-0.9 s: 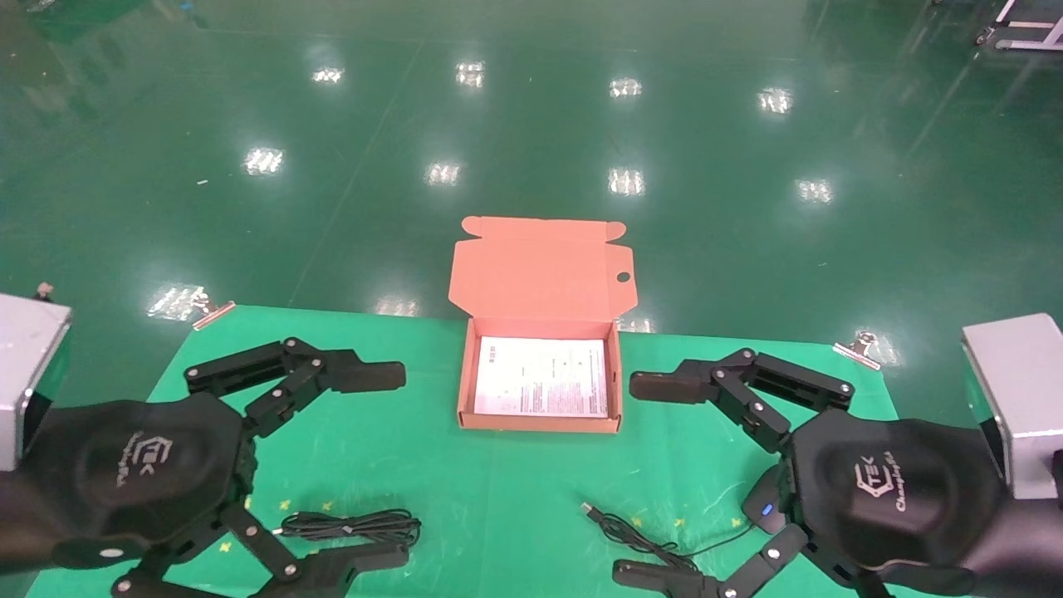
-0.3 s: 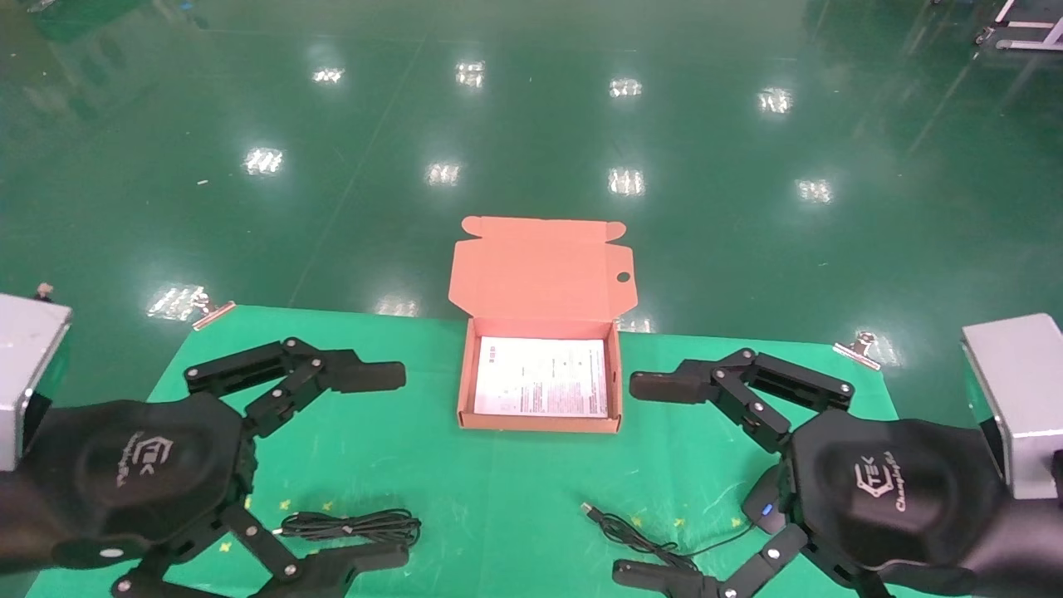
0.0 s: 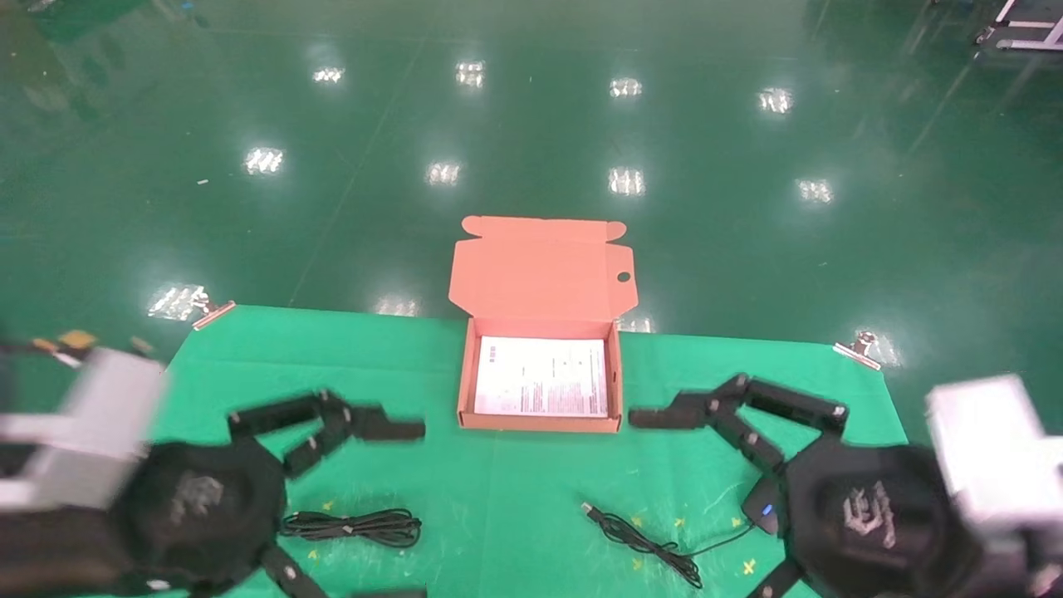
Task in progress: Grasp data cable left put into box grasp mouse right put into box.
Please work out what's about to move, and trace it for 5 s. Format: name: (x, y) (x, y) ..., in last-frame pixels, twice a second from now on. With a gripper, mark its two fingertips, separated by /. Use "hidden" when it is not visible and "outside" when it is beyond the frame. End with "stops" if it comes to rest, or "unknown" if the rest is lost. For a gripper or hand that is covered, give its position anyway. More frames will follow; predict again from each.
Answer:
coiled black data cable: (350, 527) (350, 527) (350, 527) (350, 527) (350, 527) (351, 527) (352, 528) (354, 513) (357, 436) (359, 360) (385, 257)
black wired mouse: (774, 497) (774, 497) (774, 497) (774, 497) (774, 497) (774, 497) (774, 497) (763, 486) (710, 434) (657, 382) (578, 245)
robot's left gripper: (413, 584)/(416, 451) outside/(388, 535) outside/(346, 520) (347, 583)/(347, 513) (352, 574)/(343, 511) (351, 567)/(340, 508) (353, 563)/(344, 514) (354, 551)/(349, 526) (354, 538)/(353, 529) (346, 433)/(345, 425) (377, 278)/(375, 270)
robot's right gripper: (648, 587)/(648, 450) outside/(680, 524) outside/(706, 530) outside/(690, 536) outside/(678, 532) outside/(677, 529) (688, 593)/(676, 535) (682, 579)/(675, 549) (679, 559)/(677, 550) (693, 413)/(693, 410) (631, 184)/(632, 180)

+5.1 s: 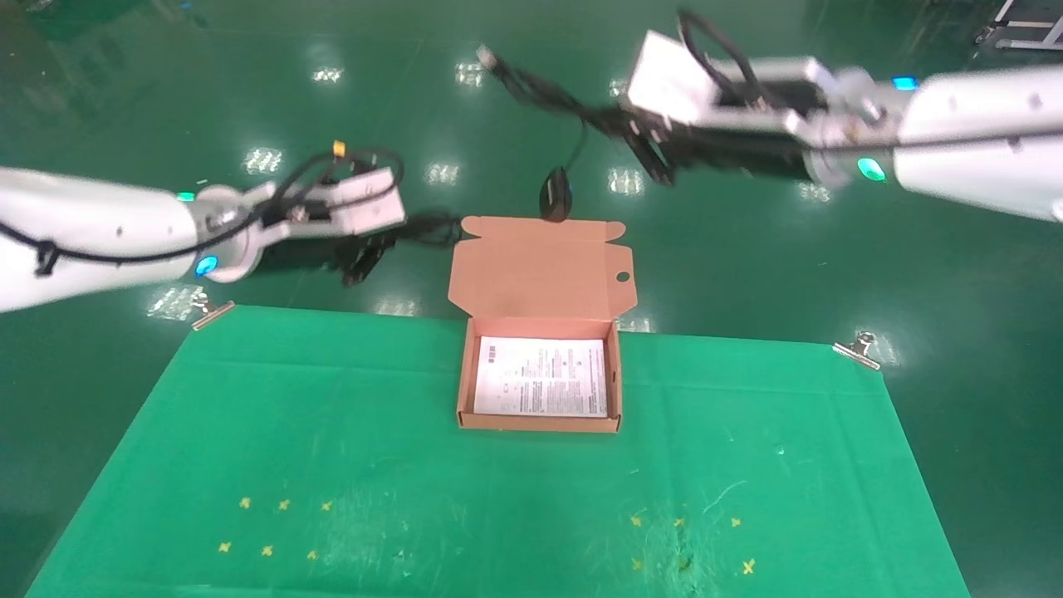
coiled black data cable: (397, 229) (392, 199) (326, 243) (316, 249) (319, 249) (330, 254) (440, 301) (500, 331) (548, 357) (540, 390) (535, 404)
black wired mouse: (555, 193) (555, 244) (540, 282) (498, 352) (503, 372) (507, 384) (511, 389) (512, 390) (512, 390) (506, 393) (501, 394)
robot's left gripper: (383, 256)/(380, 248) (379, 217)/(376, 208) (323, 252)/(320, 244) (310, 261)/(307, 253) (309, 261)/(306, 254) (330, 272)/(327, 264) (435, 311)/(434, 304) (522, 347)/(521, 339) (539, 361)/(538, 354) (531, 297)/(527, 277) (522, 296)/(507, 253)
robot's right gripper: (612, 150)/(613, 146) (572, 117)/(573, 112) (550, 196)/(551, 192) (525, 278)/(526, 275) (544, 322)/(545, 320) (555, 326)/(557, 319) (608, 312)/(619, 288) (667, 308)/(690, 260) (682, 313)/(711, 255) (676, 262)/(707, 198) (664, 267)/(696, 202)

